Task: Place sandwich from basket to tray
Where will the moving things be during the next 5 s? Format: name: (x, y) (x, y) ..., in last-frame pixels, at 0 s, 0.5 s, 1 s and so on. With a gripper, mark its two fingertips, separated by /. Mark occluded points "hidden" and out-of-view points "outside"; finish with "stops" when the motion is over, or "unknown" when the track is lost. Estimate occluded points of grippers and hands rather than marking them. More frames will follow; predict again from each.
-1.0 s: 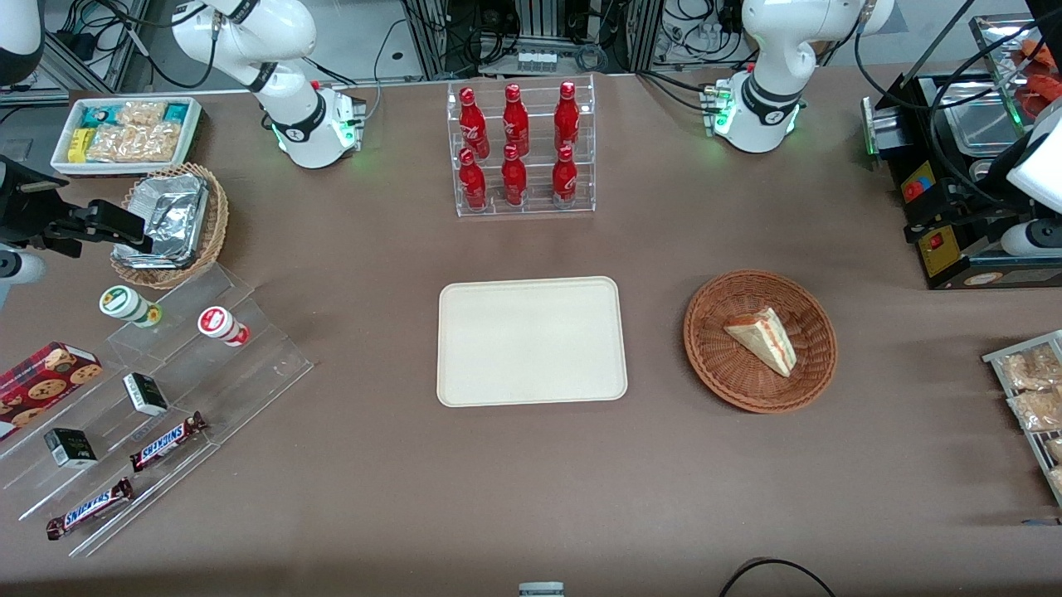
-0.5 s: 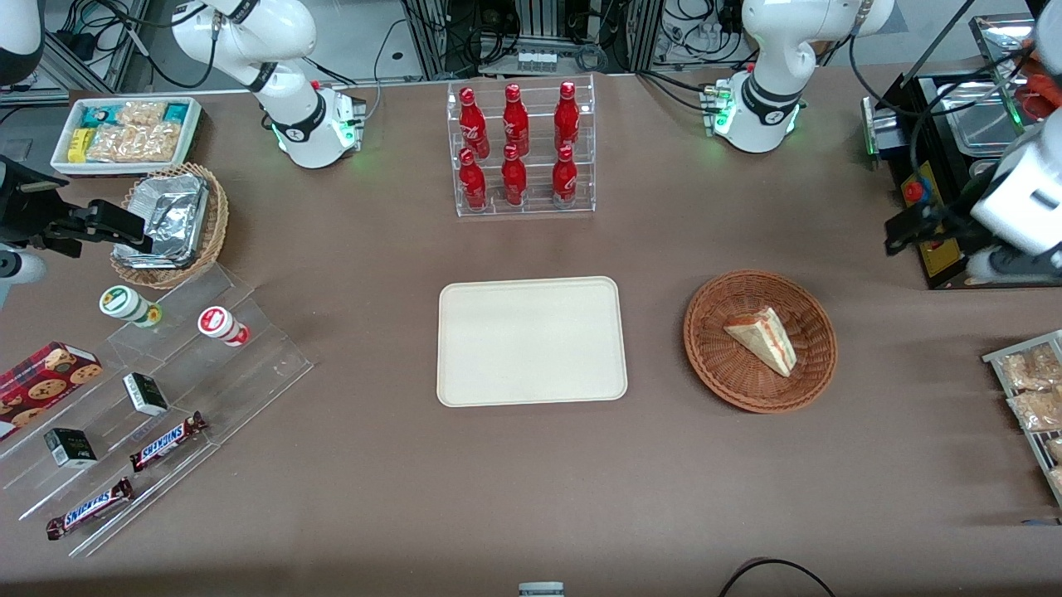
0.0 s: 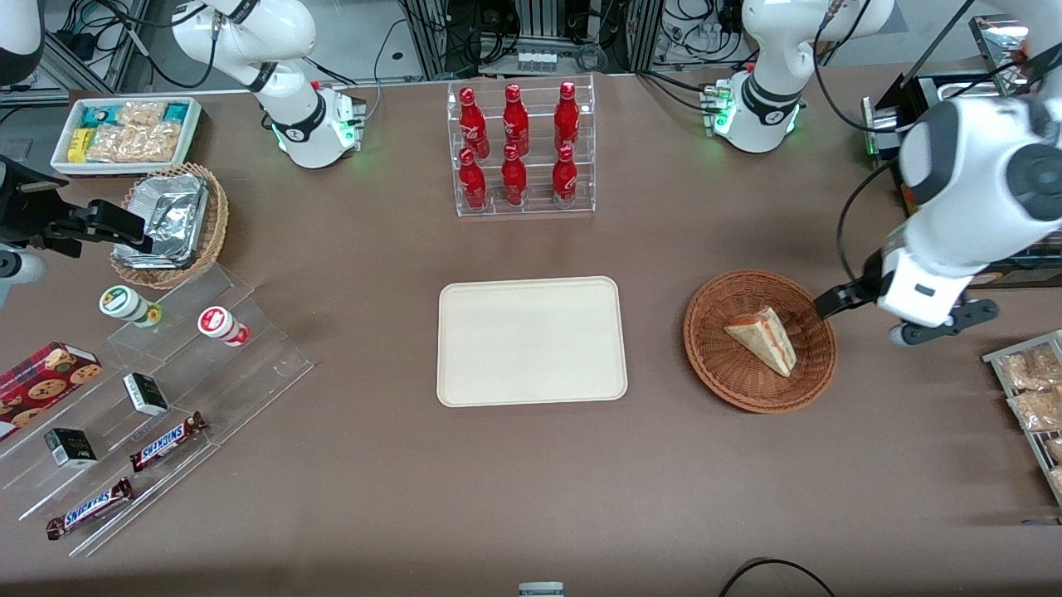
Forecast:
triangular sandwich: (763, 340) (763, 340) (763, 340) (764, 343) (769, 343) (731, 334) (608, 333) (542, 333) stops
gripper: (822, 314)/(872, 296) (771, 326)/(804, 296) (753, 332)/(784, 303) (749, 337)/(773, 312) (768, 331)/(777, 322) (725, 305)/(733, 300) (582, 294)/(591, 292) (532, 306)/(540, 305) (529, 307)/(536, 307) (519, 307)/(542, 306) (506, 302)/(554, 295)

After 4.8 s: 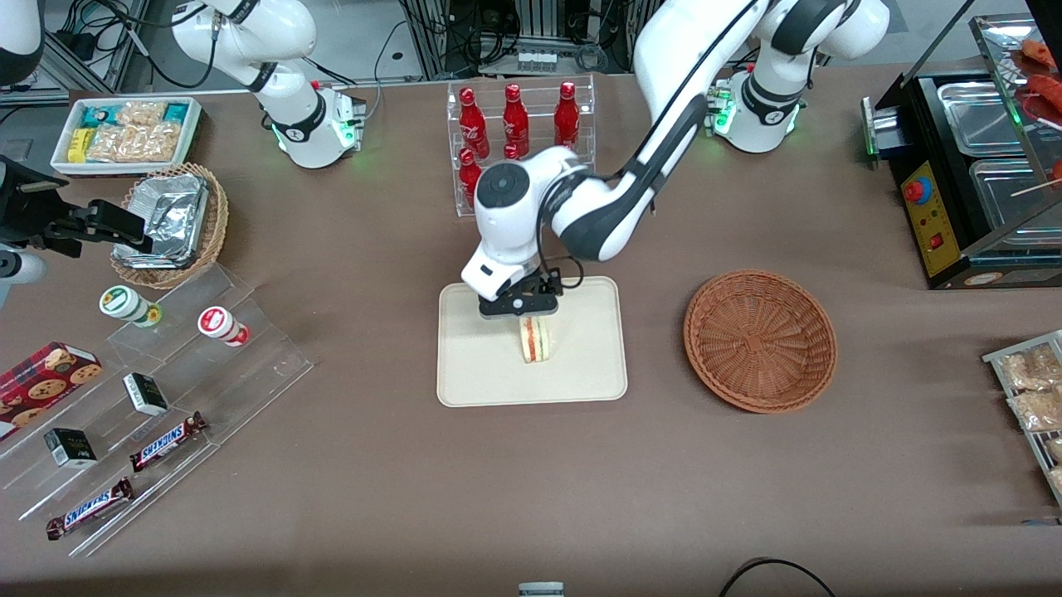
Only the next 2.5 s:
gripper: (501, 307)/(545, 303) (551, 299)/(606, 285) (699, 308)/(757, 282) (822, 281)/(887, 263) (883, 242)/(955, 236) (896, 248)/(969, 248)

